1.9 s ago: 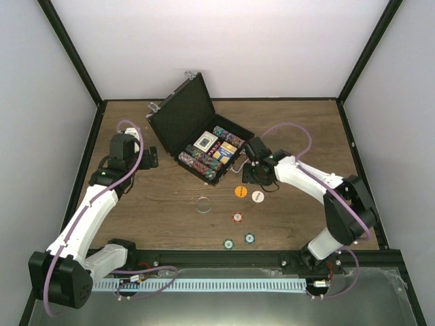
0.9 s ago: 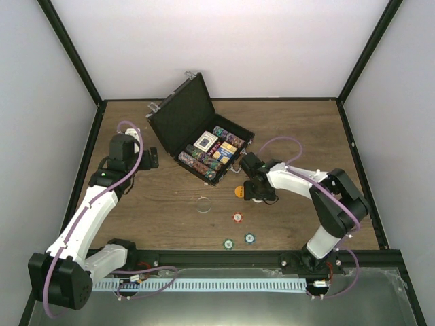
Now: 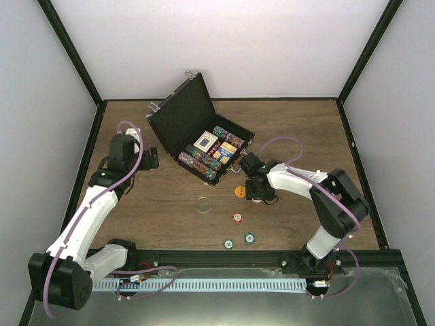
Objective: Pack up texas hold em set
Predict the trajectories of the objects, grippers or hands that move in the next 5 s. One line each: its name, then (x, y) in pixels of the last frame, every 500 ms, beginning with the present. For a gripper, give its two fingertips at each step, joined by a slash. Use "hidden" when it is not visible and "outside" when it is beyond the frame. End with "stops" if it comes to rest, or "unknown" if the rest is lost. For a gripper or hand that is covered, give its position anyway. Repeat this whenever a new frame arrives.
white dealer button: (258, 197) (252, 184) hidden hidden (226, 152) (226, 152) (226, 152) (226, 152) (226, 152) (226, 152) hidden
robot's right gripper: (251, 196)/(263, 196) (245, 182)/(257, 182) (225, 155)/(236, 154) (217, 150)/(233, 148) (232, 176)/(250, 174) (228, 189)/(246, 187) (232, 192)/(249, 190) (234, 192)/(249, 190) (233, 192)/(245, 191) (230, 184)/(242, 182) (212, 148)/(223, 146)

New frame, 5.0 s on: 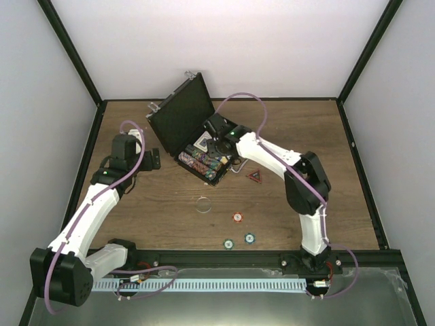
red and black triangular marker: (255, 177) (255, 177) (255, 177) hidden hidden hidden hidden hidden hidden (226, 150) (226, 150)
robot's right gripper: (212, 149)/(224, 148) (201, 137)/(215, 134) (211, 151)/(232, 147) (242, 180)/(265, 178) (240, 176)/(261, 175) (246, 173)/(262, 174) (246, 171)/(261, 171) (224, 148)/(239, 146) (216, 148)/(231, 145) (211, 164)/(231, 158) (196, 206)/(217, 195)

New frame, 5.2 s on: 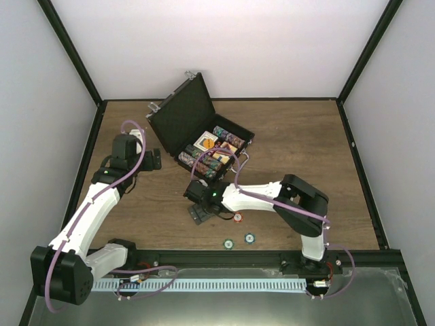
robot's right gripper: (195, 214)/(216, 202) (199, 210)/(213, 202) (226, 197)/(241, 193) (226, 157)/(241, 155) (205, 135)/(218, 132) (213, 149)/(234, 143) (233, 196)/(253, 192) (217, 238)/(231, 230) (216, 251)/(229, 240) (215, 254)/(227, 242) (216, 255)/(229, 243)

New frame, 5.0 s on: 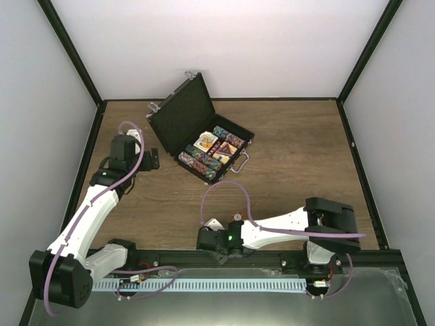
robot's left gripper: (131, 151)/(157, 152) (131, 151)/(157, 151) (131, 151)/(157, 151) (131, 151)/(157, 151) (134, 152)/(159, 152) (158, 158)/(179, 160) (159, 158)/(180, 160) (159, 159)/(180, 160) (164, 162)/(184, 163) (195, 189)/(210, 190) (213, 201)/(220, 200)
robot's right gripper: (216, 255)/(229, 243) (218, 255)/(229, 245) (222, 253)/(231, 245) (224, 249)/(232, 243) (227, 222)/(236, 217) (236, 211)/(249, 206) (232, 218)/(247, 212) (229, 220)/(242, 214) (229, 220)/(239, 215) (227, 216)/(237, 212) (223, 212)/(233, 208)

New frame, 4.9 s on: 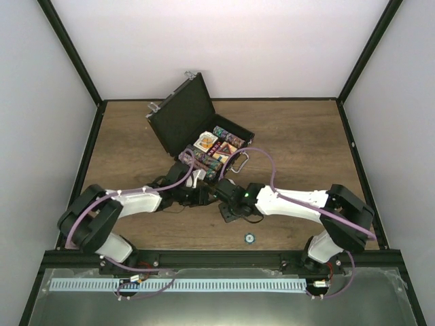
robot's left gripper: (210, 199)/(219, 199) (222, 203)/(227, 201) (226, 204)/(228, 204) (228, 203)/(228, 203) (206, 142)/(206, 142) (193, 143)/(193, 143) (222, 160)/(222, 160) (222, 161)/(222, 161) (221, 162)/(221, 162) (215, 158)/(221, 163) (195, 125)/(217, 137)
robot's right gripper: (224, 213)/(234, 208) (221, 211)/(231, 206) (221, 210)/(230, 205) (220, 210)/(231, 204) (222, 194)/(246, 186) (230, 196)/(253, 189) (238, 195)/(262, 191) (237, 196)/(260, 192) (237, 197)/(260, 193) (239, 199)/(263, 195) (242, 205)/(263, 203)

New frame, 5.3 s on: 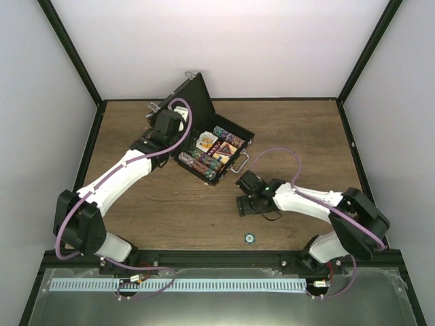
robot's left gripper: (171, 126)/(195, 133) (171, 127)/(195, 134) (174, 129)/(198, 135) (196, 171)/(213, 171) (217, 188)/(224, 186) (228, 195)/(233, 193) (234, 197)/(235, 197) (235, 195)/(235, 195) (221, 146)/(221, 146) (221, 157)/(221, 157) (223, 158)/(223, 158)
robot's right gripper: (240, 208)/(260, 205) (241, 210)/(257, 207) (242, 210)/(253, 207) (239, 207)/(250, 204) (231, 203)/(241, 200) (227, 201)/(237, 198) (226, 202)/(236, 199) (225, 201)/(242, 196) (237, 196)/(260, 192) stops

